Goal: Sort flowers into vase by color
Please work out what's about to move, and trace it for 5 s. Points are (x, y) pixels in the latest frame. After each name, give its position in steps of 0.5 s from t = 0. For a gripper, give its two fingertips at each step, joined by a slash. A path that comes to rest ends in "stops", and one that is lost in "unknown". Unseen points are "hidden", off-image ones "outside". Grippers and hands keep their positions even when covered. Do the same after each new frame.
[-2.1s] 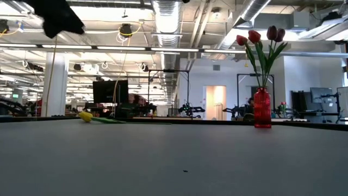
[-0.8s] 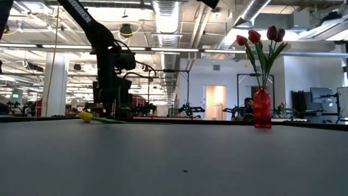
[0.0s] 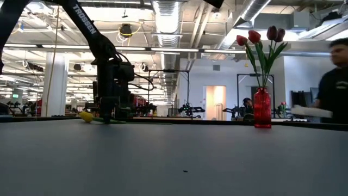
yellow tulip: (114, 121) (109, 93) (104, 64) (99, 36) (95, 36) (91, 36) (89, 35) (90, 37) (103, 43) (121, 20) (135, 2)
robot's left gripper: (104, 125)/(105, 127) (105, 120)/(105, 120) (113, 75)/(113, 75) (99, 38)/(99, 38) (92, 37)/(92, 37) (87, 38)/(87, 38) (85, 36)/(85, 36) (86, 36)/(86, 35) (97, 25)/(97, 17) outside outside
robot's right gripper: outside/(206, 1) outside outside outside (133, 32)/(133, 19) (126, 37)/(125, 23) (131, 44)/(129, 34) (125, 37)/(125, 36) (134, 57)/(134, 57) (134, 39)/(134, 39) outside

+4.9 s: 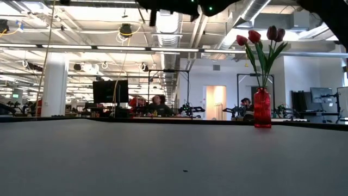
robot's right gripper: outside outside outside outside outside outside outside outside outside outside outside/(121, 0)

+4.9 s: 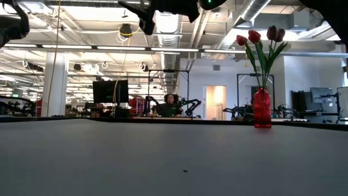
robot's right gripper: outside/(121, 0) outside outside outside outside outside outside/(125, 2) outside/(128, 6) outside/(166, 16) outside/(169, 17) (186, 2)/(186, 19)

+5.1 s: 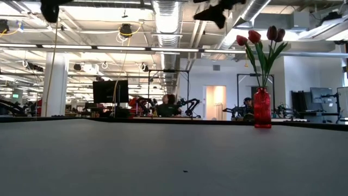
robot's left gripper: outside (69, 9)/(67, 2) (75, 27)/(74, 20) (88, 36)/(86, 28) (92, 47)/(92, 41) (89, 53)/(91, 48) (87, 65)/(89, 60) (87, 66)/(89, 62) (92, 65)/(92, 61) stops
robot's right gripper: (191, 0)/(191, 17) outside/(217, 15) (241, 21)/(242, 38) (250, 35)/(249, 39) (266, 53)/(266, 53) (271, 62)/(271, 62) (269, 67)/(268, 67) stops

